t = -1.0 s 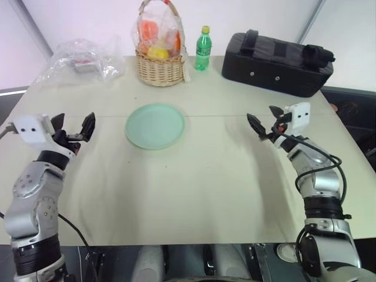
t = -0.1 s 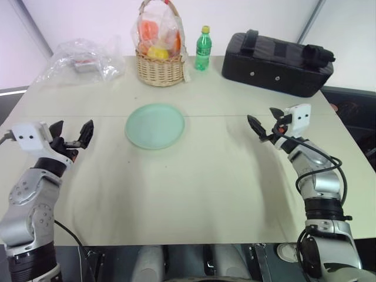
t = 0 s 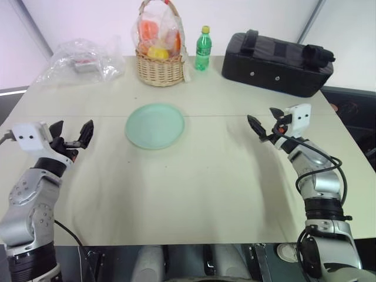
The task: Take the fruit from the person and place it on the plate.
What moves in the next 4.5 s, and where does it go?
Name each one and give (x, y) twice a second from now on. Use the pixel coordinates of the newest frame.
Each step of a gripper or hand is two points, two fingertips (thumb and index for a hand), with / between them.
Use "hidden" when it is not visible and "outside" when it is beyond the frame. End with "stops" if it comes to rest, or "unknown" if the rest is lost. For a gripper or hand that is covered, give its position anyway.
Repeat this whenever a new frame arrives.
yellow banana: hidden hidden (198, 65) (170, 84) (171, 88) (173, 87) (172, 86) (168, 90) (165, 103) (164, 110)
left gripper: (63, 120)/(92, 120) (63, 121)/(92, 120) (62, 122)/(91, 121) (65, 115)/(94, 118) (74, 105)/(101, 113) (124, 98)/(142, 108) (163, 95)/(173, 103) (171, 97)/(178, 104) (158, 106)/(165, 114) (149, 109)/(157, 116)
right gripper: (247, 115)/(270, 107) (247, 115)/(269, 107) (246, 115)/(269, 107) (245, 119)/(265, 110) (237, 136)/(247, 120) (230, 137)/(241, 120) (227, 138)/(240, 122) (225, 138)/(239, 123) (223, 139)/(237, 124) (222, 140)/(236, 125)
human hand: outside outside (216, 32)/(209, 22) (186, 54)/(179, 43) (188, 57)/(180, 45) (189, 56)/(182, 45) (185, 55)/(178, 45) (190, 58)/(183, 42) outside outside

